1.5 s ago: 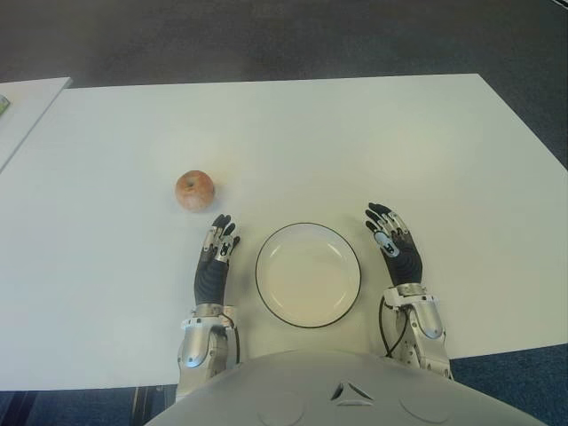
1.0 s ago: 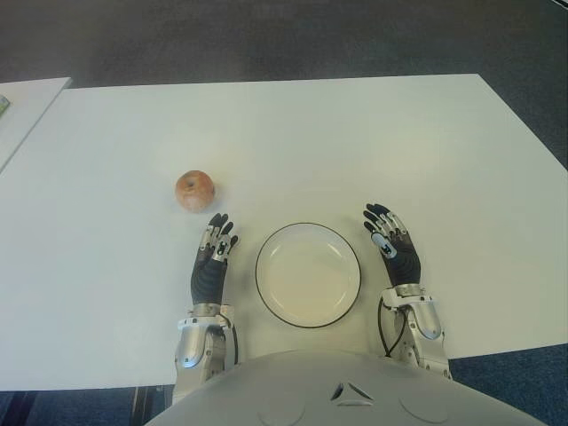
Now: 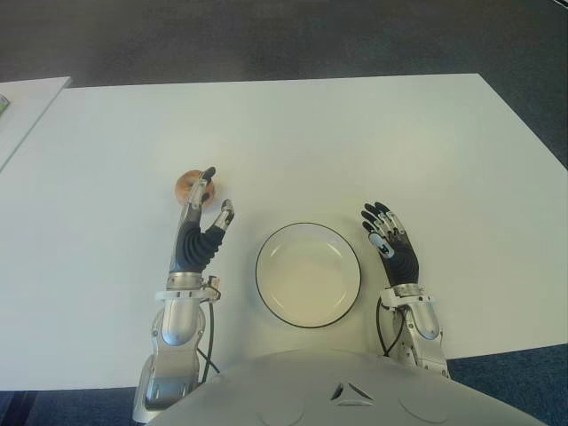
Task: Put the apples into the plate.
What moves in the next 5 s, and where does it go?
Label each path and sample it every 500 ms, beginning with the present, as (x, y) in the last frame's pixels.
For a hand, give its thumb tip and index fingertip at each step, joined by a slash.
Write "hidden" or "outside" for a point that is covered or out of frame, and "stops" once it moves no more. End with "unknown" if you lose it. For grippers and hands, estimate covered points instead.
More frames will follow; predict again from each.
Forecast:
red-yellow apple: (195, 191) (195, 191) (195, 191) (195, 191) (195, 191) (195, 191) (194, 191) (189, 190) (184, 190) (175, 188) (169, 188)
left robot hand: (228, 201)/(213, 168) (231, 196)/(221, 161) (234, 192)/(229, 154) (231, 193)/(229, 156) (225, 197)/(224, 163) (224, 204)/(223, 172) (219, 204)/(218, 172) (214, 204)/(213, 172) (208, 203)/(207, 171) (198, 202)/(198, 168) (193, 205)/(190, 167)
right robot hand: (364, 223)/(365, 204) (364, 228)/(363, 204) (364, 232)/(362, 204) (365, 235)/(362, 205) (366, 237)/(362, 206) (368, 236)/(366, 205) (371, 233)/(369, 203) (374, 224)/(376, 201) (377, 218)/(381, 200) (383, 215)/(384, 198) (389, 214)/(390, 196)

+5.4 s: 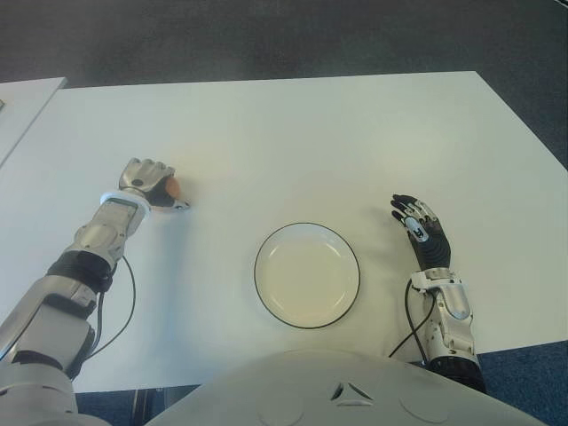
red-yellow apple: (161, 188) (159, 188) (158, 187) (161, 183) (180, 161) (199, 147) (254, 159) (304, 204) (324, 241) (331, 263) (328, 276)
left robot hand: (189, 206)/(175, 171) (189, 203)/(171, 171) (188, 200)/(167, 170) (193, 193)/(169, 164) (216, 171)/(189, 139) (238, 156)/(209, 122) (291, 180)/(270, 135) (339, 231)/(325, 179) (356, 274)/(347, 217) (359, 300)/(355, 239) (357, 312)/(354, 253)

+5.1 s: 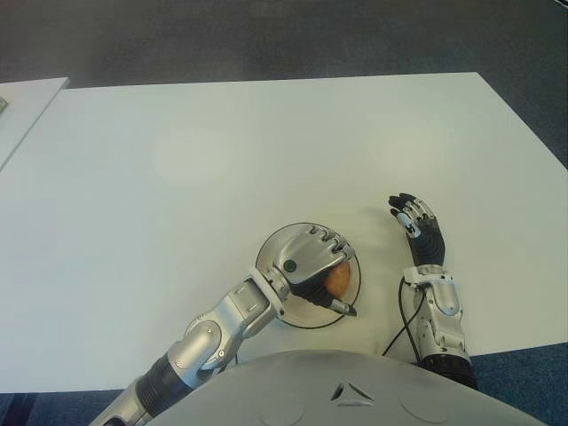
red-yellow apple: (328, 278) (316, 284) (311, 286) (310, 280) (311, 271) (309, 264) (318, 253) (322, 250) stops
left robot hand: (356, 314)/(353, 255) (341, 320)/(341, 262) (335, 323)/(337, 264) (334, 316)/(337, 256) (338, 304)/(335, 248) (340, 292)/(337, 230) (341, 279)/(336, 210) (336, 268)/(326, 201) (319, 248)/(300, 189) (265, 217)/(236, 184) (241, 227)/(221, 206)
right robot hand: (390, 209)/(390, 197) (390, 209)/(389, 197) (390, 209)/(390, 197) (390, 209)/(389, 197) (390, 209)/(387, 197) (390, 209)/(388, 197) (389, 211)/(387, 198) (387, 211)/(386, 198) (386, 211)/(385, 199) (383, 214)/(387, 197) (378, 222)/(387, 199)

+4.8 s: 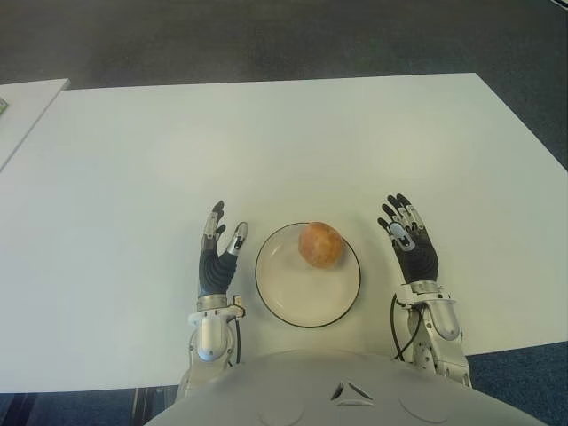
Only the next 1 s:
left robot hand: (244, 223)/(221, 201) (237, 234)/(220, 213) (250, 246)/(237, 222)
right robot hand: (379, 219)/(389, 196) (376, 226)/(383, 202) (376, 230)/(382, 206)

